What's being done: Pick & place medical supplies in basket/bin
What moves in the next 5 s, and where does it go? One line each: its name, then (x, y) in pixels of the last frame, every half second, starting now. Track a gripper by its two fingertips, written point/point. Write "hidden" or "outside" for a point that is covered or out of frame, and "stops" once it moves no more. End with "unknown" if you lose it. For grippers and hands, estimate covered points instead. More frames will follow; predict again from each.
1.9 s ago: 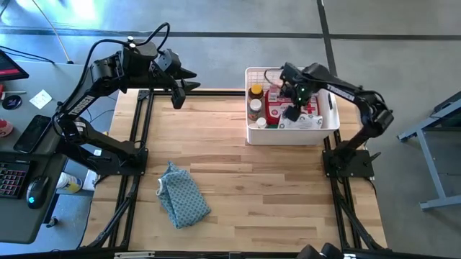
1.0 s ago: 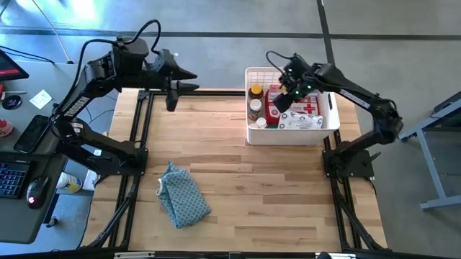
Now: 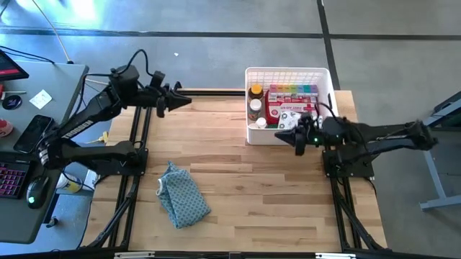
robot's left gripper: (191, 100)/(191, 101) (196, 105)/(196, 106) (195, 116)/(195, 116) (199, 132)/(199, 132) (195, 142)/(195, 143) (194, 151)/(194, 151) (190, 142)/(190, 143) (190, 141)/(190, 142) (190, 136)/(190, 138) stops
robot's right gripper: (274, 134)/(274, 133) (276, 138)/(276, 138) (274, 142)/(274, 142) (270, 144)/(270, 144) (266, 147)/(266, 147) (265, 147)/(265, 147) (277, 143)/(277, 143) (277, 146)/(277, 146) (276, 152)/(276, 151) stops

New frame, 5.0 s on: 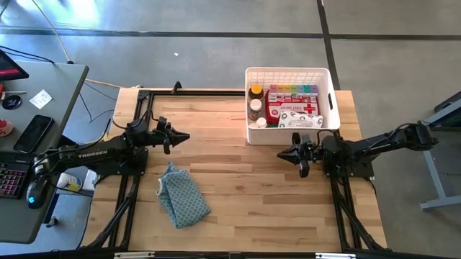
robot's left gripper: (190, 136)/(190, 138) (188, 136)/(188, 137) (183, 135)/(183, 137) (182, 138)/(182, 140) (183, 152)/(182, 154) stops
robot's right gripper: (276, 154)/(276, 154) (280, 157)/(280, 157) (284, 157)/(284, 157) (286, 156)/(286, 156) stops

